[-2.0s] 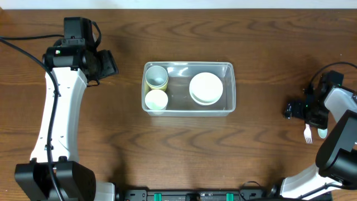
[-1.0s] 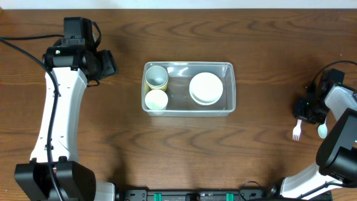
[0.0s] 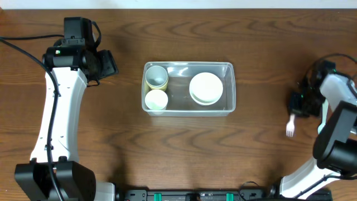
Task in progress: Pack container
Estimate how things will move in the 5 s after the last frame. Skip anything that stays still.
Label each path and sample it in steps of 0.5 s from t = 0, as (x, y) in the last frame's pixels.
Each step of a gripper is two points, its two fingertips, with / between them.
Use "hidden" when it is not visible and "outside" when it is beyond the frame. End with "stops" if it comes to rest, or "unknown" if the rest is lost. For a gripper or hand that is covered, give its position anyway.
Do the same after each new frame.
white plastic fork: (293, 115) (237, 60) (203, 95) (203, 99) (203, 104) (204, 108) stops
robot's right gripper: (290, 111)/(292, 111) (232, 59)/(234, 57) (196, 94)/(196, 91) (194, 104)/(196, 95) (188, 90)/(195, 75) (283, 61)/(309, 68) (321, 99)/(344, 117) (310, 110)/(332, 124) (310, 109)/(333, 122) (310, 111)/(330, 122) (316, 113)/(324, 119)

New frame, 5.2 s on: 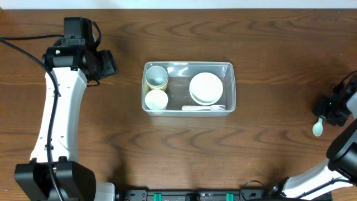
mint green plastic spoon: (321, 117) (320, 116) (313, 108) (258, 47) (226, 75) (200, 100) (199, 109) stops
robot's left gripper: (92, 73)/(112, 66) (92, 73)/(112, 66) (92, 73)/(112, 66) (92, 73)/(112, 66) (92, 73)/(112, 66) (92, 73)/(112, 66) (93, 73)/(112, 67) (91, 72)/(113, 66) (92, 66)/(122, 63) (91, 74)/(121, 71) (90, 114)/(119, 108)
robot's right gripper: (317, 114)/(323, 118) (319, 114)/(322, 116) (311, 106)/(313, 107) (248, 53)/(250, 51) (198, 85)/(199, 83) (197, 99)/(198, 97) (198, 107)/(201, 95) (193, 58)/(217, 44) (265, 40)/(293, 46) (266, 63)/(295, 71) (256, 99)/(285, 106)

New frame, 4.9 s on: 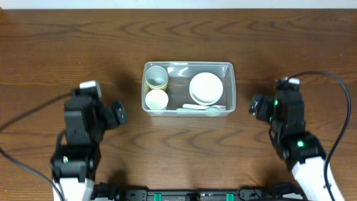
robot's left gripper: (89, 106)/(119, 100) (92, 120)/(120, 113) (92, 120)/(120, 114) (92, 121)/(120, 114) (92, 121)/(120, 114) (92, 121)/(120, 114) (92, 121)/(120, 114) (94, 126)/(122, 121) (99, 110)/(128, 112) (101, 112)/(131, 116) (100, 111)/(130, 115)
robot's right gripper: (256, 93)/(285, 100) (259, 102)/(289, 109) (258, 102)/(287, 109) (266, 105)/(295, 110) (259, 112)/(291, 111) stops

